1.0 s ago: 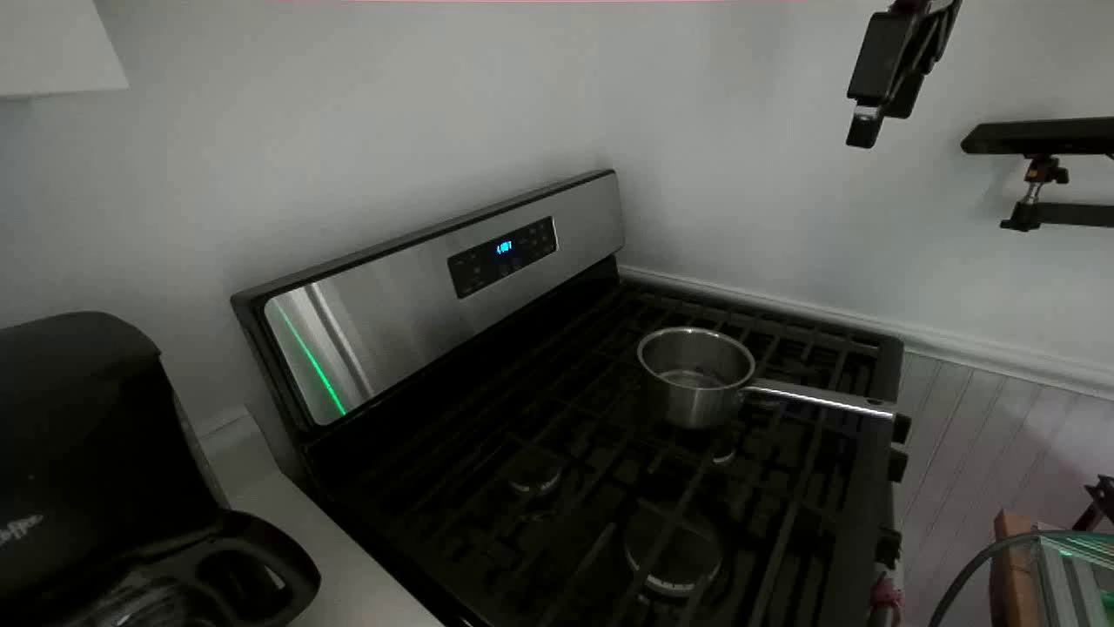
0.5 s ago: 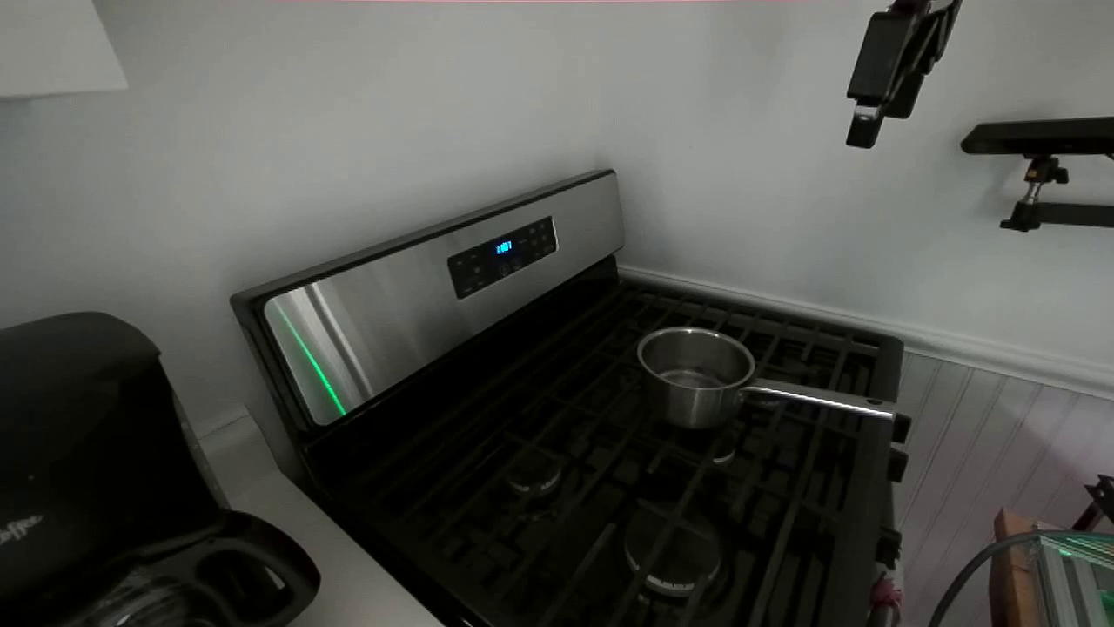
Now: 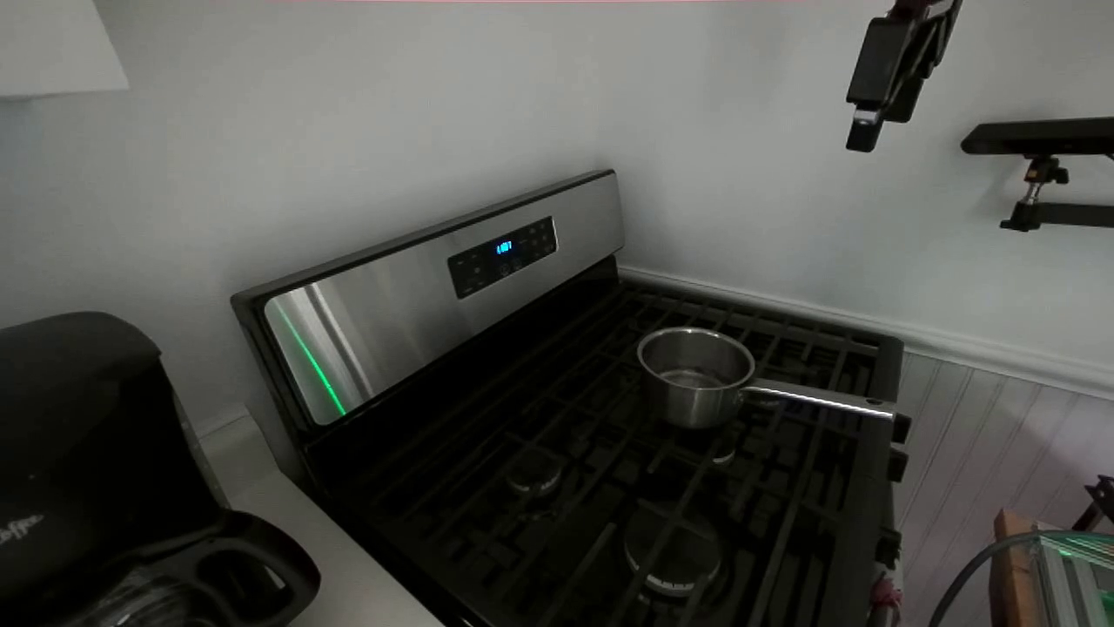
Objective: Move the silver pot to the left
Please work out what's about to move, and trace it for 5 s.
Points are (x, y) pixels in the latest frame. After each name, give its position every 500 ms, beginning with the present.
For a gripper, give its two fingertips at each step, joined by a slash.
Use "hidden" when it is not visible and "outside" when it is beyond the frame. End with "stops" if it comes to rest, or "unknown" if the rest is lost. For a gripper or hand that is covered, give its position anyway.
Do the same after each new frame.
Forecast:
silver pot: (705, 378) (705, 378) (705, 378) (705, 378) (705, 378) (704, 379) (701, 381) (683, 387) (665, 394) (631, 408) (604, 416)
gripper: (896, 120)/(861, 148) (896, 202)/(869, 231) (890, 221)/(865, 250) (860, 326)/(843, 360) (848, 376)/(834, 408) (840, 395)/(833, 409) (838, 396)/(833, 406) (827, 396)/(823, 407) (802, 397)/(801, 410) (771, 398)/(772, 411) (742, 398)/(743, 411)

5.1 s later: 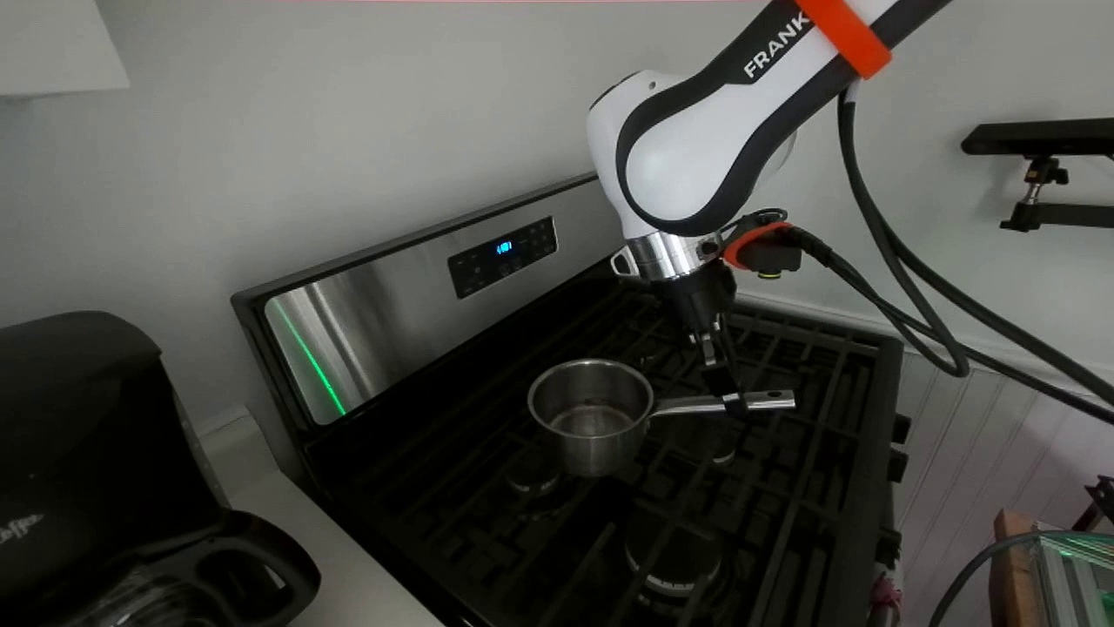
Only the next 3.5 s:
silver pot: (601, 416) (580, 424) (566, 428) stops
gripper: (739, 398)/(740, 412) (719, 402)/(721, 416) (705, 405)/(707, 419) (692, 403)/(694, 418) (679, 374)/(680, 409) (677, 325)/(677, 362) (673, 268)/(676, 301) (680, 256)/(686, 286)

